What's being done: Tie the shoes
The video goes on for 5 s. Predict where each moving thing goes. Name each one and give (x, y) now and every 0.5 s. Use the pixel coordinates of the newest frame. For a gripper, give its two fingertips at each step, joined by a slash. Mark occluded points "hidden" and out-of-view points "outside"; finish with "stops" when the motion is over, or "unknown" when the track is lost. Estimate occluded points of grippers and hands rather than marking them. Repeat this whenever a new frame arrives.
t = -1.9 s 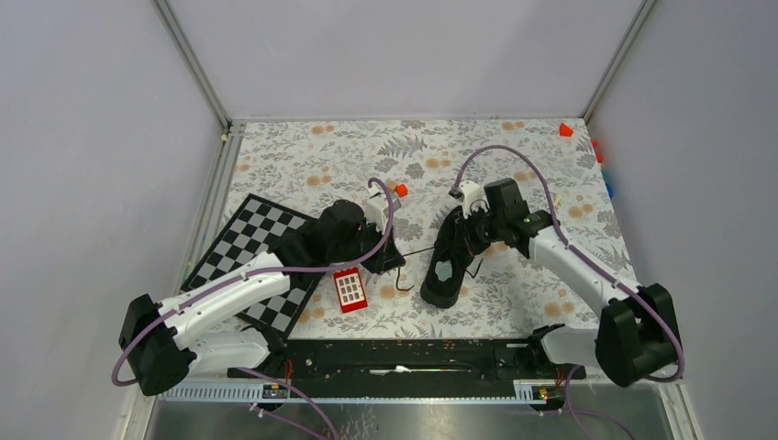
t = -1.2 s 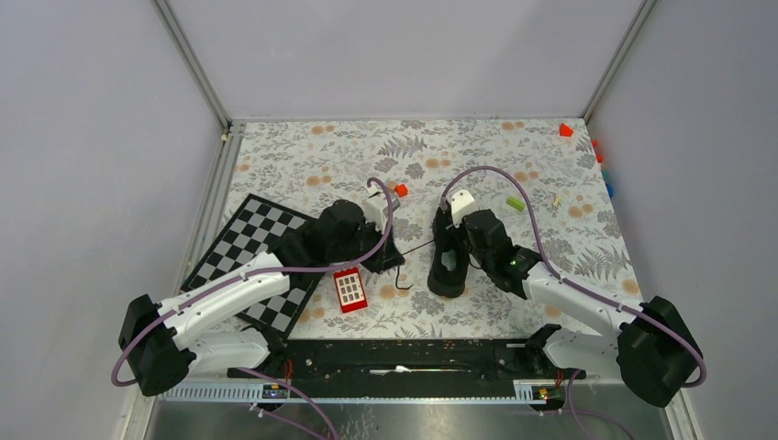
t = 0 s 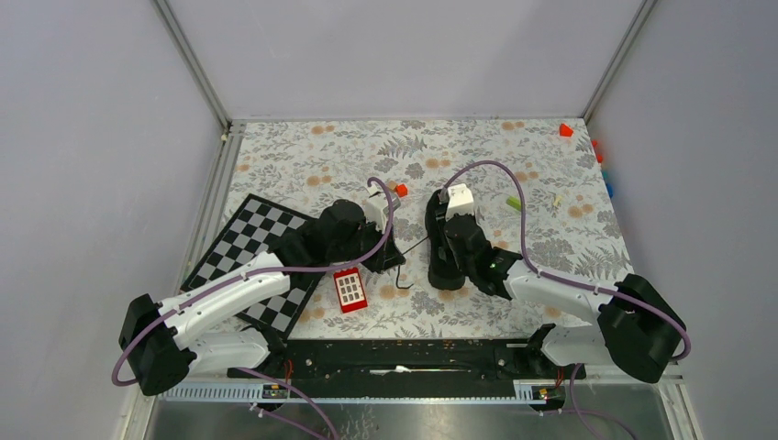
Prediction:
robot's right gripper: (447, 219)/(459, 216) (448, 220)/(469, 217) (456, 220)/(468, 218) (438, 205)/(452, 205) (432, 215)/(446, 215) (436, 208)/(450, 209) (432, 210)/(446, 212) (433, 218)/(447, 219) (435, 221)/(449, 222) (432, 221)/(446, 224) (433, 218)/(438, 219)

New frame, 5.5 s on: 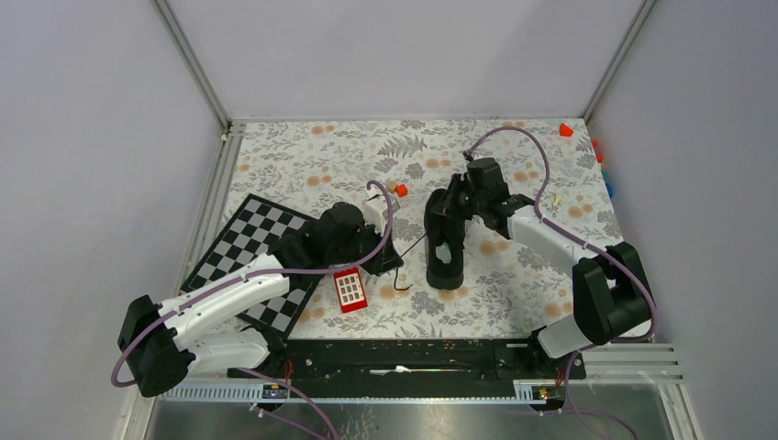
robot's right gripper: (434, 208)/(434, 208) (433, 191)/(438, 193) (443, 200)/(450, 202) (436, 207)/(443, 209) (436, 214)/(443, 215) (437, 219)/(443, 219) (437, 219)/(442, 219) (439, 220)/(439, 220) (440, 202)/(440, 202) (445, 182)/(450, 181) (441, 206)/(451, 207)

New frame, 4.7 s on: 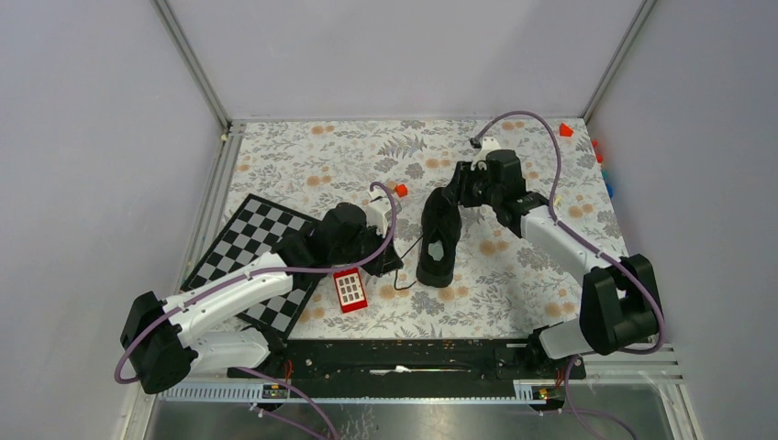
robot's left gripper: (402, 264)/(402, 264) (402, 264)/(402, 264) (402, 264)/(402, 264) (402, 263)/(402, 264) (402, 263)/(402, 263) (406, 238)/(406, 239) (418, 224)/(419, 224) (401, 222)/(402, 222) (381, 238)/(382, 238) (392, 238)/(392, 239) (418, 248)/(418, 248)
robot's right gripper: (443, 192)/(454, 191) (438, 210)/(445, 212) (436, 214)/(436, 214) (442, 192)/(442, 192) (466, 168)/(466, 168) (504, 174)/(504, 174) (527, 198)/(527, 198) (535, 221)/(535, 221) (527, 231)/(527, 231) (520, 214)/(520, 214) (492, 163)/(492, 163)

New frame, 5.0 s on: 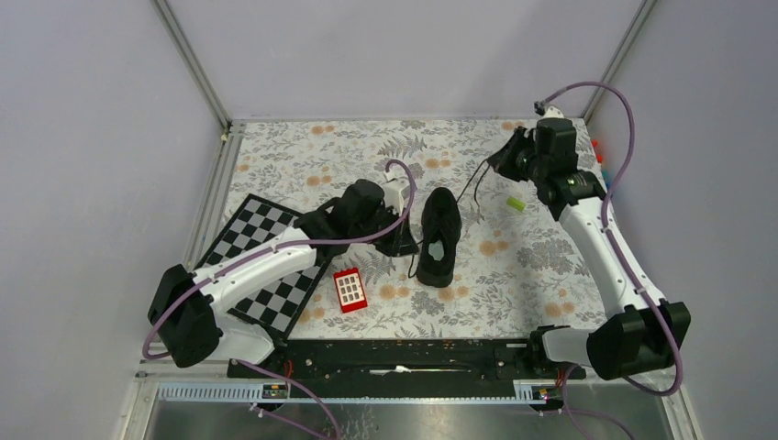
robot's left gripper: (418, 250)/(419, 250) (419, 259)/(420, 260) (405, 252)/(406, 253) (396, 240)/(397, 240) (390, 239)/(390, 239) (397, 231)/(398, 231) (398, 229)/(398, 229) (398, 232)/(398, 232) (398, 232)/(399, 232) (388, 228)/(388, 228) (382, 234)/(382, 234)
robot's right gripper: (489, 159)/(489, 159) (452, 135)/(452, 135) (485, 158)/(485, 158) (523, 239)/(523, 239) (531, 240)/(531, 240) (497, 224)/(517, 232) (469, 247)/(485, 236) (460, 245)/(471, 231) (461, 235)/(461, 235) (488, 223)/(488, 223) (489, 228)/(489, 228)

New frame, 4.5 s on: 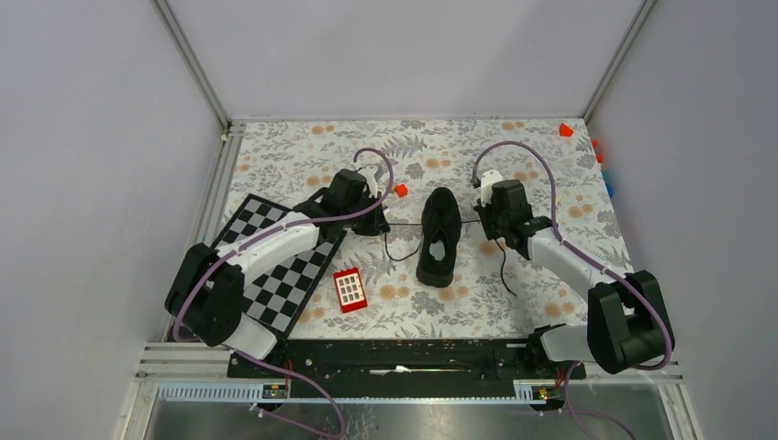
black shoe with laces: (439, 237) (438, 237) (435, 244) (434, 256) stops
robot's left gripper: (387, 228)/(388, 228) (381, 235)/(381, 235) (377, 250)/(378, 250) (371, 254)/(371, 255) (371, 253)/(372, 254) (362, 242)/(378, 245) (397, 249)/(413, 246) (402, 253)/(417, 242) (412, 244)/(413, 243) (411, 236)/(412, 236) (413, 235)/(414, 235)
robot's right gripper: (489, 223)/(489, 223) (488, 230)/(488, 230) (485, 251)/(485, 251) (488, 256)/(488, 256) (482, 266)/(482, 266) (476, 261)/(496, 260) (479, 255)/(499, 253) (478, 254)/(498, 253) (471, 245)/(488, 241) (430, 248)/(439, 235) (416, 253)/(422, 240)

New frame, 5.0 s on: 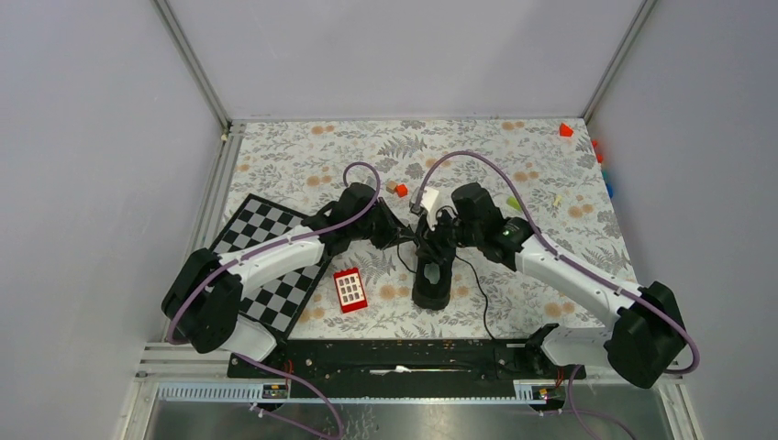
robot's left gripper: (413, 235)/(414, 235) (413, 234)/(413, 234) (396, 238)/(416, 225) (399, 225)/(413, 235) (410, 227)/(418, 249) (424, 219)/(428, 238) (428, 231)/(428, 232) (413, 231)/(415, 242) (425, 241)/(426, 252) (422, 229)/(425, 249) (428, 227)/(429, 248)
robot's right gripper: (416, 253)/(422, 240) (411, 245)/(411, 245) (416, 240)/(416, 240) (429, 236)/(429, 236) (426, 240)/(426, 240) (426, 243)/(426, 243) (427, 244)/(427, 244) (430, 243)/(430, 243) (430, 254)/(430, 254) stops

